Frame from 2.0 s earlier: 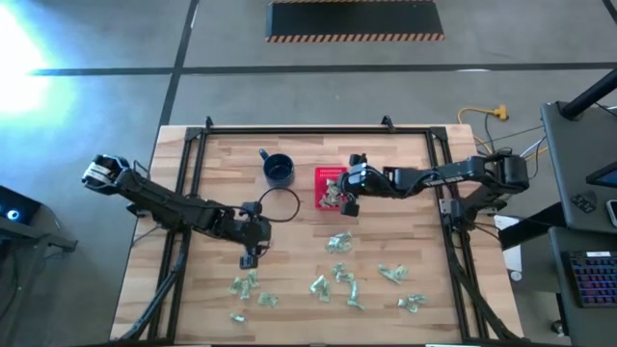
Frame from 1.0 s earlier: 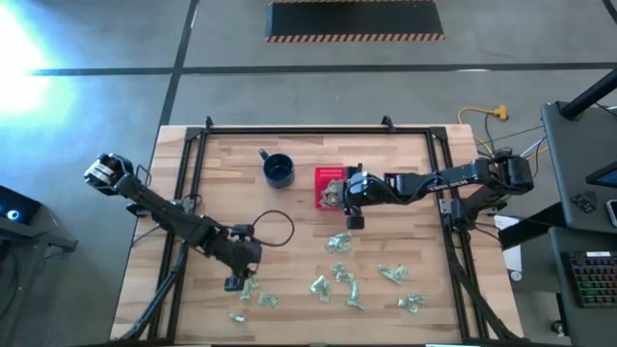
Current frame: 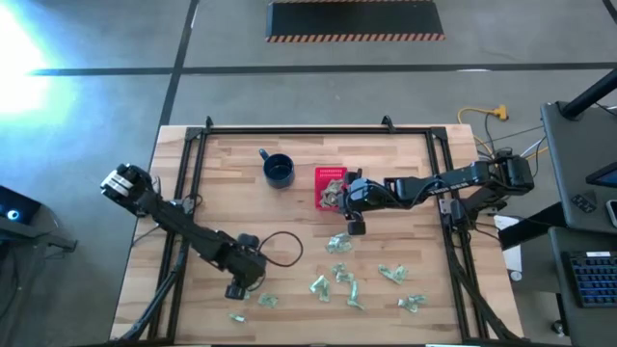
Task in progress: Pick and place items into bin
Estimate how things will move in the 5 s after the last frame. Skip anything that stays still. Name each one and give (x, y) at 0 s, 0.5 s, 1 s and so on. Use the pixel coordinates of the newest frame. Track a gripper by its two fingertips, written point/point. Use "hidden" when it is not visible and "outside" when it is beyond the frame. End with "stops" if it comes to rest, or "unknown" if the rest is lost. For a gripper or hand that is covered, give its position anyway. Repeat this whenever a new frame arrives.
green wrapped candy: hidden hidden hidden hidden (319, 200) (333, 189) stops
robot's left gripper: (256, 270)/(253, 281) (255, 271)/(253, 280) (258, 271)/(258, 271) (286, 230)/(286, 230) (316, 199)/(316, 199) (331, 188)/(331, 189) (330, 180)/(331, 189) (326, 181)/(326, 190) stops
robot's right gripper: (335, 210)/(335, 203) (335, 210)/(335, 203) (336, 210)/(336, 204) (343, 219)/(343, 213) (359, 235)/(359, 230) (370, 240)/(370, 237) (379, 252)/(380, 248) (384, 274)/(384, 270) (386, 274)/(386, 264) stops

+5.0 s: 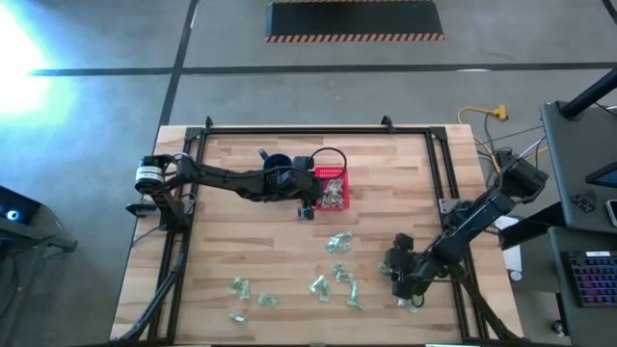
green wrapped candy: (389, 274) (384, 268) (365, 248) (343, 214) (336, 187) stops
robot's left gripper: (324, 181)/(324, 191) (323, 179)/(324, 189) (304, 181)/(304, 191) (280, 198)/(280, 209) (271, 214)/(271, 225) (270, 219)/(269, 230) (254, 258)/(252, 268) (241, 275)/(241, 285) (240, 278)/(240, 288) (237, 278)/(238, 287) (240, 272)/(240, 273)
robot's right gripper: (383, 273)/(383, 264) (382, 267)/(382, 265) (367, 245)/(367, 245) (336, 212)/(336, 212) (335, 184)/(335, 183) (334, 188)/(336, 180) (332, 210)/(331, 201) (332, 211)/(331, 202) stops

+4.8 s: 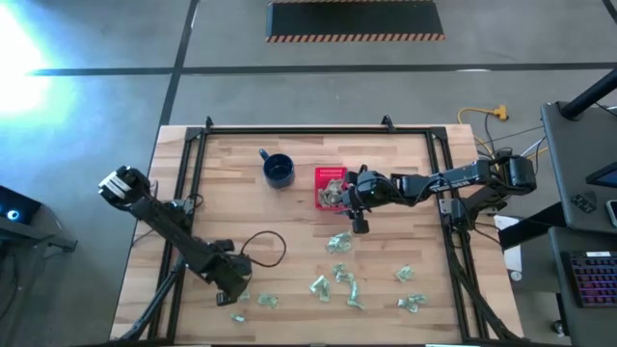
green wrapped candy: hidden hidden (305, 195) (323, 186) (334, 181) stops
green wrapped candy: (342, 236) (342, 236) (342, 236) (342, 236) (342, 236) (343, 236) (344, 234) (339, 210) (338, 193) stops
robot's left gripper: (234, 277)/(234, 281) (262, 239)/(262, 240) (302, 195)/(303, 196) (322, 178)/(322, 179) (332, 177)/(332, 181) (324, 178)/(325, 189) (306, 187)/(307, 199) (291, 205)/(291, 216) (298, 222)/(297, 234) (322, 236)/(319, 247) (334, 239)/(330, 250)
robot's right gripper: (335, 213)/(333, 205) (335, 214)/(334, 207) (337, 220)/(336, 213) (341, 225)/(339, 219) (354, 236)/(353, 229) (347, 240)/(346, 233) (347, 235)/(347, 231) (342, 210)/(342, 210) (338, 192)/(339, 188) (340, 206)/(341, 194) (353, 211)/(354, 202)

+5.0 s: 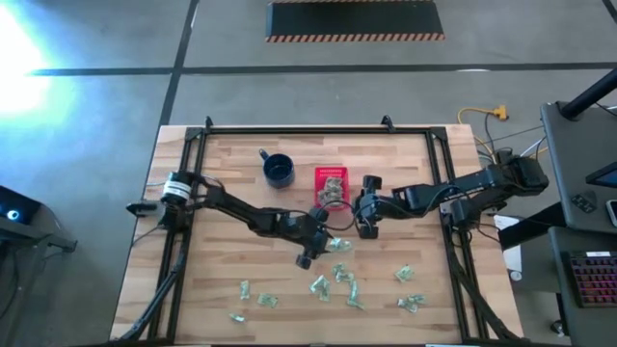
green wrapped candy: (333, 244) (333, 244) (333, 243) (333, 243) (335, 231) (336, 215) (335, 197) stops
green wrapped candy: (343, 246) (343, 246) (343, 246) (343, 246) (343, 245) (343, 244) (343, 244) (343, 244) (342, 243) (337, 234) (336, 197)
robot's left gripper: (334, 239)/(330, 250) (332, 241)/(330, 246) (331, 244)/(329, 249) (331, 240)/(329, 249) (331, 240)/(331, 240) (332, 200)/(332, 200) (325, 186)/(326, 194) (320, 188)/(321, 202) (307, 198)/(309, 213) (281, 223)/(282, 237) (278, 265)/(273, 279)
robot's right gripper: (353, 211)/(354, 202) (356, 210)/(357, 202) (356, 211)/(357, 202) (356, 211)/(357, 202) (357, 211)/(358, 203) (360, 212)/(361, 204) (349, 235)/(348, 226) (346, 245)/(345, 237) (346, 244)/(345, 243) (340, 233)/(340, 233) (337, 193)/(337, 193)

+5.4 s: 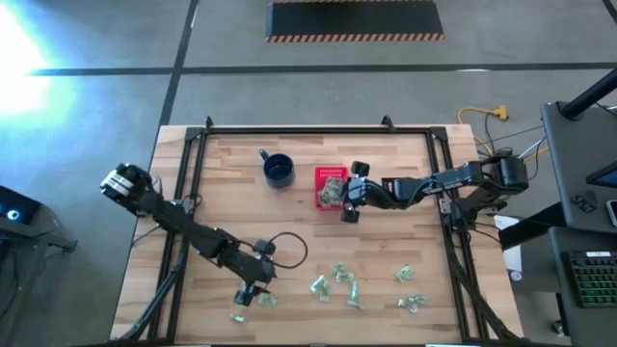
green wrapped candy: (268, 300) (268, 300) (271, 293) (295, 244) (317, 200) (332, 196) stops
green wrapped candy: (404, 274) (404, 274) (404, 274) (404, 274) (404, 274) (404, 274) hidden hidden hidden (354, 212) (336, 192)
robot's left gripper: (277, 279)/(271, 293) (273, 293)/(267, 306) (272, 294)/(271, 299) (295, 247)/(295, 247) (319, 197)/(319, 197) (337, 186)/(337, 195) (326, 181)/(327, 194) (301, 194)/(301, 208) (270, 218)/(271, 233) (249, 244)/(249, 258) (251, 268)/(249, 282)
robot's right gripper: (337, 191)/(338, 187) (336, 191)/(338, 181) (339, 188)/(340, 179) (350, 204)/(351, 196) (373, 246)/(372, 239) (393, 270)/(392, 261) (401, 279)/(401, 270) (401, 278)/(401, 274) (380, 254)/(380, 254) (350, 209)/(350, 209) (339, 188)/(339, 186)

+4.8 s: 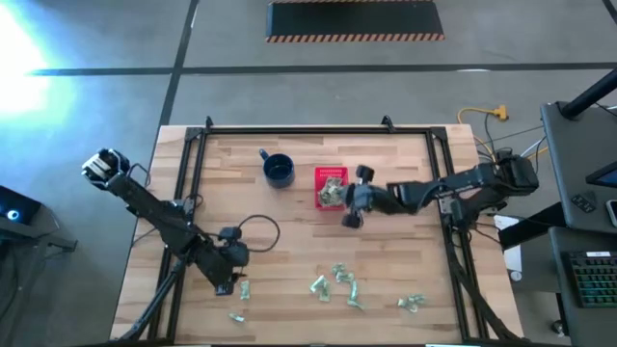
green wrapped candy: (245, 289) hidden hidden hidden hidden (318, 190) (333, 184) stops
green wrapped candy: (412, 303) (412, 303) (412, 303) (412, 303) (412, 303) (412, 303) (412, 303) (412, 303) (411, 303) (404, 298) (388, 280)
robot's left gripper: (249, 261)/(248, 275) (250, 276)/(247, 290) (249, 286)/(246, 297) (257, 279)/(257, 280) (295, 227)/(295, 228) (313, 185)/(313, 186) (333, 181)/(333, 182) (332, 173)/(333, 185) (325, 178)/(326, 191) (317, 183)/(318, 196) (280, 201)/(281, 214)
robot's right gripper: (339, 193)/(339, 193) (336, 188)/(338, 179) (334, 188)/(337, 177) (334, 192)/(337, 182) (353, 234)/(351, 222) (368, 265)/(366, 252) (376, 273)/(375, 261) (392, 286)/(392, 274) (400, 305)/(400, 293) (402, 303)/(402, 298) (376, 267)/(376, 267)

